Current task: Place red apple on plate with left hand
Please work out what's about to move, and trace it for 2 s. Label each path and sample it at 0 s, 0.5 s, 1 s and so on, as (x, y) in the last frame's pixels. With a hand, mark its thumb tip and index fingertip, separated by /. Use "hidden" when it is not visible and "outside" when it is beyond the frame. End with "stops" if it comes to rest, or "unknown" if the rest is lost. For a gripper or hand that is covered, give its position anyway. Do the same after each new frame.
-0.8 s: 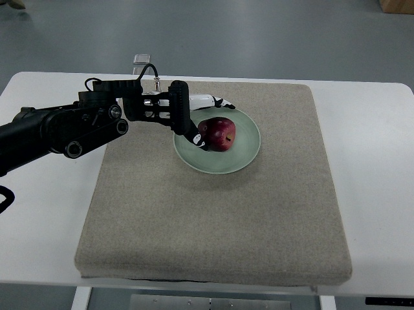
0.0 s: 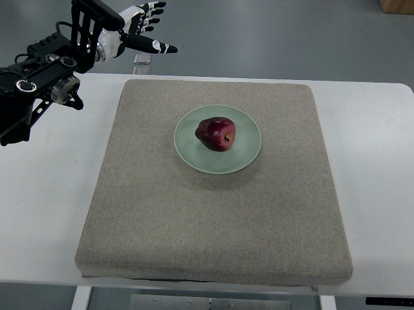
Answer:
black and white five-fingered robot hand: (177, 50)/(165, 4) (127, 10)/(118, 1) (117, 2)/(111, 0) (114, 12)/(112, 2) (111, 21)/(110, 9)

